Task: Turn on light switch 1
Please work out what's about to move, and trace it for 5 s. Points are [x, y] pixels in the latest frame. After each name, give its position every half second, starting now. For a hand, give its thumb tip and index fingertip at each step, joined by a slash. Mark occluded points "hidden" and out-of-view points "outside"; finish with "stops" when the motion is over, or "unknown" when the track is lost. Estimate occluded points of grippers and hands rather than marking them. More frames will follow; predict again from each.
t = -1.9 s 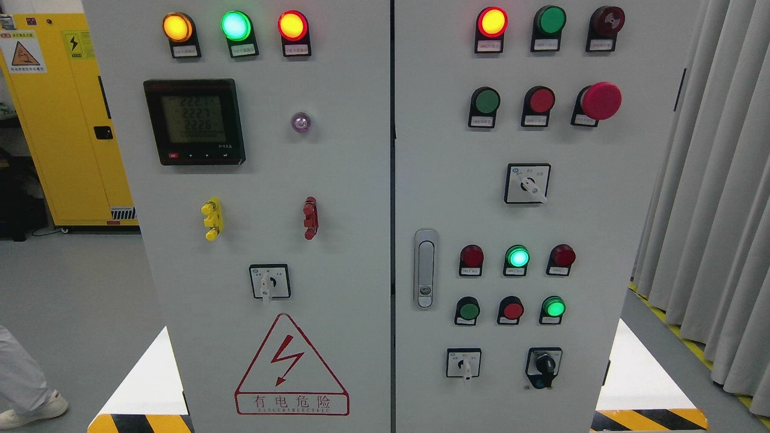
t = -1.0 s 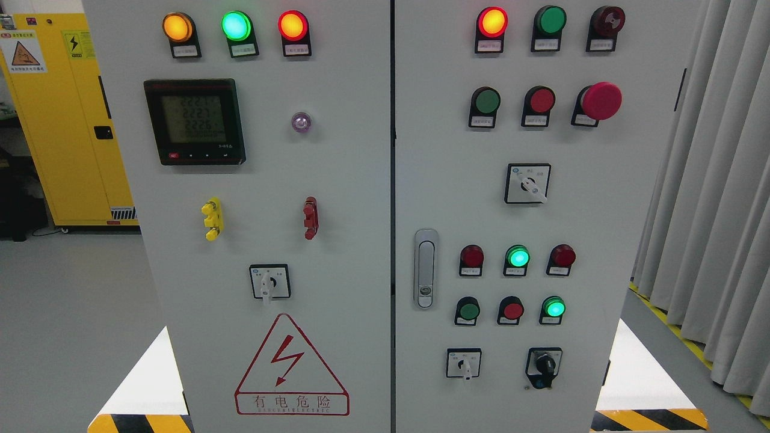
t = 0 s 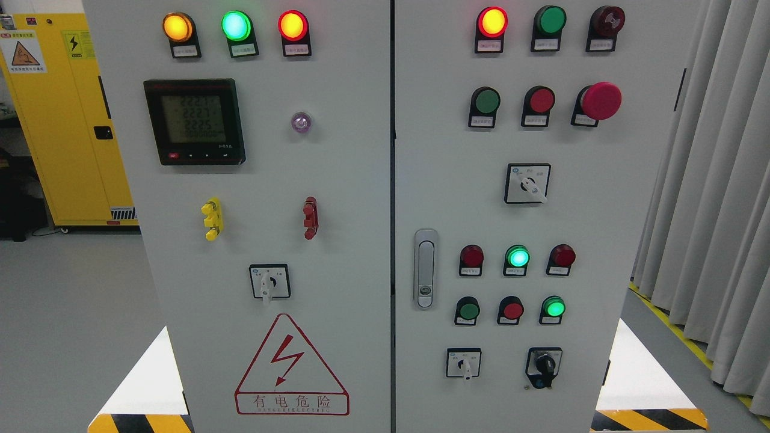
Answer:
grey robot hand: outside outside outside outside [256, 391]/[244, 401] [266, 355]/[251, 367] [267, 337]/[251, 349] [267, 321]/[250, 334] [267, 311]/[250, 324] [267, 303]/[251, 315] [268, 296]/[252, 308]

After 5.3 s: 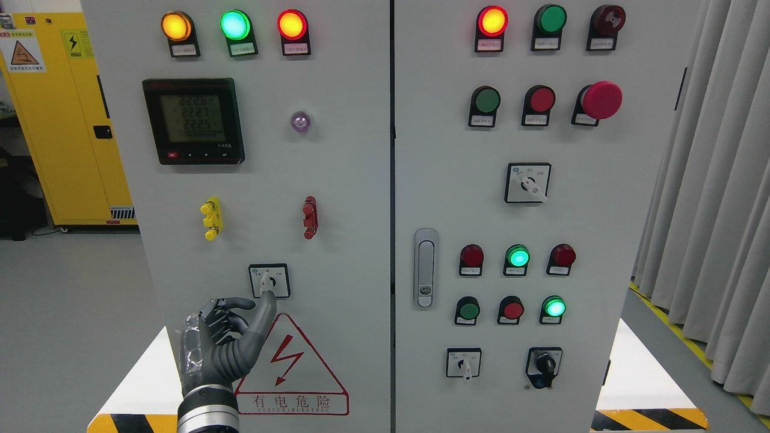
robot's left hand: [251, 317] [254, 314] [258, 310] [260, 308] stops

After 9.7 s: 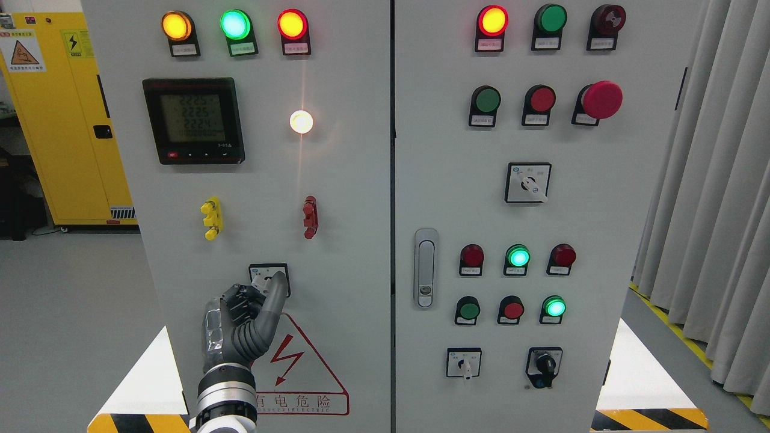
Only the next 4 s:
grey robot hand: [279, 273]/[262, 296] [280, 275]/[263, 298] [272, 290]/[259, 310] [262, 313]/[249, 332] outside outside outside outside outside

